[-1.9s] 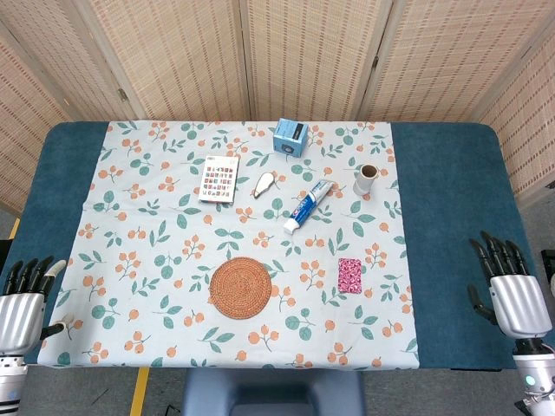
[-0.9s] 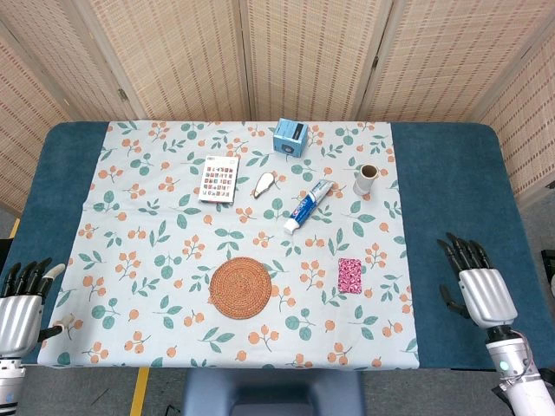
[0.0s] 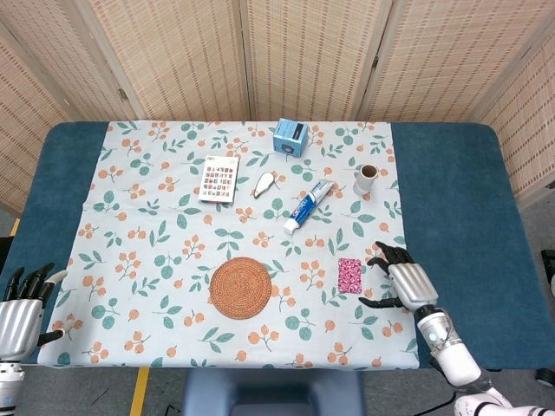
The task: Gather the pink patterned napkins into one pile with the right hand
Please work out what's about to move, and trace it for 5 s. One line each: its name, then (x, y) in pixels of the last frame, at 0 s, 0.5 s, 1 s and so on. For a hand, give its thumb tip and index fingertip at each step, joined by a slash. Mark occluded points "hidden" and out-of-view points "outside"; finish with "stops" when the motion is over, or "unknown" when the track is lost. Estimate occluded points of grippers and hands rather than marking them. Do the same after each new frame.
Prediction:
pink patterned napkin: (349, 276) (349, 276) (348, 276) (344, 289) (342, 309) (342, 309) (342, 309) (348, 309) (348, 310) (340, 310) (330, 312)
pink patterned napkin: (349, 276) (349, 276) (349, 276) (347, 283) (346, 296) (346, 296) (347, 296) (355, 298) stops
right hand: (359, 299)/(367, 263) (348, 299)/(356, 266) (339, 301)/(348, 268) (338, 319)/(343, 283) (342, 332)/(347, 297) (337, 322)/(343, 288) (336, 320)/(342, 287) (352, 322)/(359, 290) (360, 325)/(367, 291) (344, 333)/(349, 298) (341, 336)/(345, 300)

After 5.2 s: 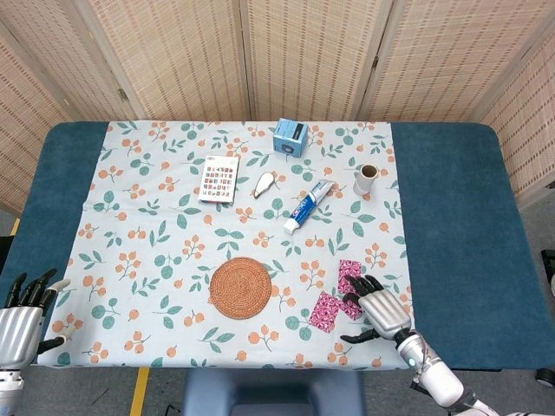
pink patterned napkin: (356, 301) (364, 305) (368, 307) (372, 310) (377, 312) stops
right hand: (340, 337)/(343, 302) (352, 339)/(356, 303) (352, 337)/(356, 301) (353, 339)/(356, 304) (359, 335)/(361, 299) (359, 315)/(360, 278) (352, 298)/(351, 261) (348, 295)/(349, 258) (348, 296)/(348, 259) (352, 295)/(350, 259) (356, 295)/(352, 259)

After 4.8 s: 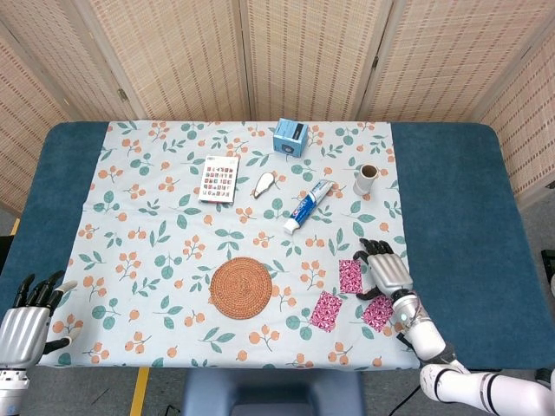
pink patterned napkin: (350, 276) (348, 277) (349, 281) (333, 298) (331, 306) (329, 311) stops
right hand: (356, 295)/(353, 258) (355, 296)/(350, 259) (357, 298)/(350, 262) (342, 317)/(336, 279) (339, 325)/(335, 287) (336, 331)/(333, 292) (333, 332)/(331, 292) (339, 331)/(335, 287) (363, 327)/(356, 283) (387, 331)/(384, 290) (395, 341)/(394, 302)

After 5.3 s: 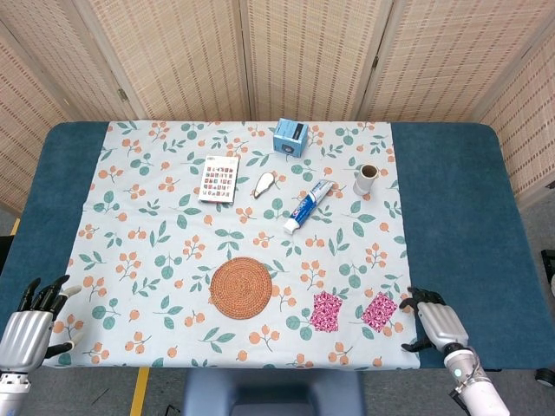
pink patterned napkin: (379, 312) (378, 312) (372, 312) (369, 313) (369, 313) (369, 313) (369, 313) (370, 314) (352, 313) (330, 311) (326, 312)
right hand: (401, 346)/(400, 307) (397, 343)/(395, 305) (385, 338)/(383, 302) (377, 335)/(373, 297) (372, 335)/(368, 294) (369, 333)/(365, 293) (368, 333)/(365, 293) (370, 334)/(366, 294) (353, 333)/(348, 293) (330, 331)/(325, 291) (327, 331)/(321, 292)

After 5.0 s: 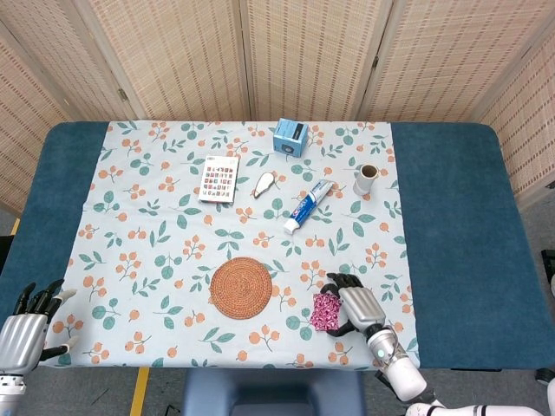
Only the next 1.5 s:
left hand: (77, 336)/(75, 290) (77, 335)/(75, 290) (72, 326)/(67, 281) (72, 322)/(68, 275)
right hand: (327, 331)/(321, 292) (327, 328)/(321, 284) (396, 299)/(391, 251) (447, 309)/(448, 258)

